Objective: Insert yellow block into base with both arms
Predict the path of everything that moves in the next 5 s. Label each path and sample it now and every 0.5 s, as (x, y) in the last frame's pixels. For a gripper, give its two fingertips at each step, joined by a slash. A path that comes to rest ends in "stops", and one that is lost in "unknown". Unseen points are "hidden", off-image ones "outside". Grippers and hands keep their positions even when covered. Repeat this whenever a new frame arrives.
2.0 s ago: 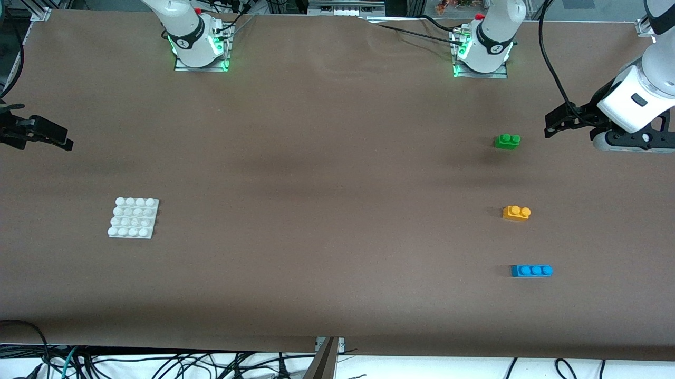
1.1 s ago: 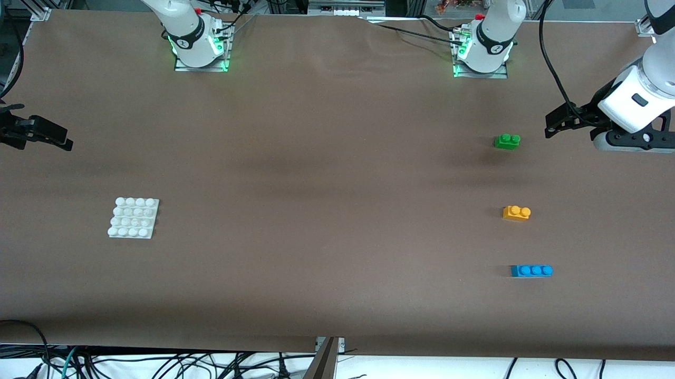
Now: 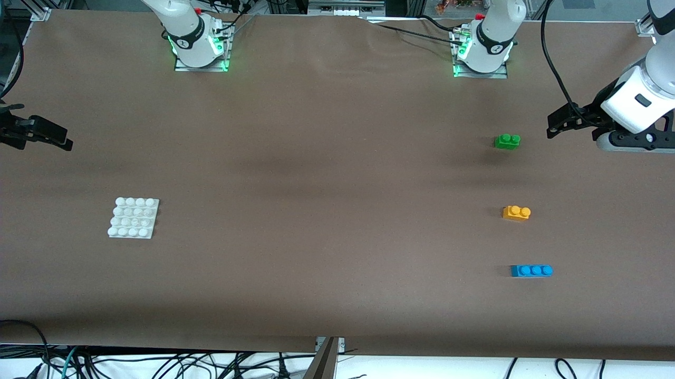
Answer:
robot's right gripper: (26, 145)/(69, 146) (25, 145)/(68, 146) (25, 145)/(68, 146) (25, 145)/(68, 146) (25, 145)/(68, 146) (27, 146)/(69, 148) (45, 162)/(83, 166) (66, 190)/(99, 195) (91, 203)/(120, 207) (102, 211)/(130, 215) (107, 216)/(135, 220)

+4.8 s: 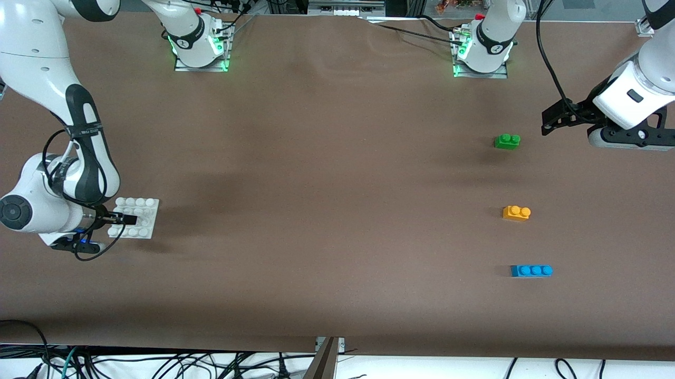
white studded base: (134, 218) (134, 218) (135, 218) (143, 220) (172, 223) (207, 223) (244, 221) (286, 213) (321, 206) (349, 194) (368, 184)
robot's right gripper: (105, 215)/(133, 219) (109, 217)/(136, 220) (112, 217)/(140, 221) (122, 221)/(150, 223) (151, 227)/(179, 225) (185, 227)/(213, 227) (222, 223)/(250, 225) (266, 213)/(293, 216) (300, 206)/(327, 210) (332, 195)/(359, 197) (352, 186)/(379, 185)

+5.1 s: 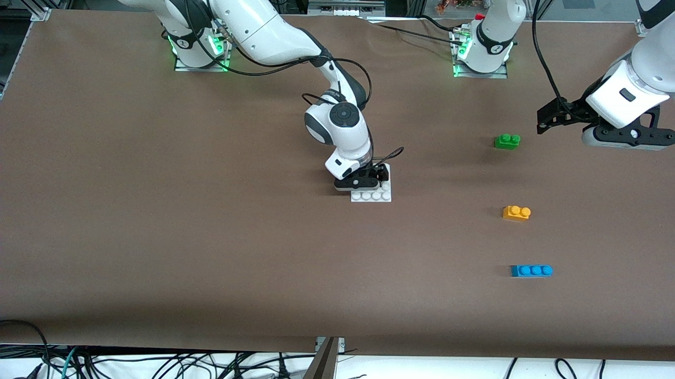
robot's left gripper: (540, 130)/(582, 133) (539, 129)/(581, 132) (539, 129)/(581, 131) (539, 129)/(581, 132) (544, 141)/(585, 143) (551, 189)/(589, 189) (526, 215)/(559, 217) (514, 212)/(543, 216) (511, 210)/(540, 215) (507, 211)/(536, 216) (501, 210)/(528, 216)
robot's right gripper: (353, 186)/(379, 185) (349, 187)/(376, 188) (330, 194)/(361, 194) (229, 222)/(266, 220) (148, 222)/(190, 221) (63, 208)/(110, 205) outside/(39, 165) (5, 153)/(52, 155) (6, 152)/(53, 153) (13, 154)/(59, 155) (13, 154)/(59, 155)

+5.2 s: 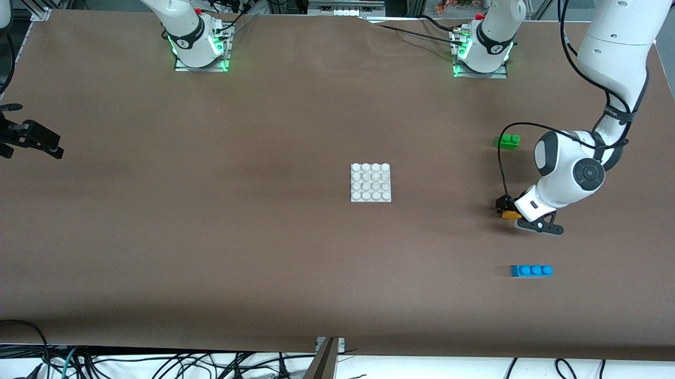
yellow block: (515, 213) (517, 215) hidden hidden hidden hidden hidden (373, 179) stops
robot's left gripper: (500, 210)/(526, 215) (505, 213)/(524, 217) (511, 213)/(532, 218) (480, 207)/(501, 211) (410, 184)/(432, 189) (372, 171)/(393, 175) (362, 173)/(381, 176) stops

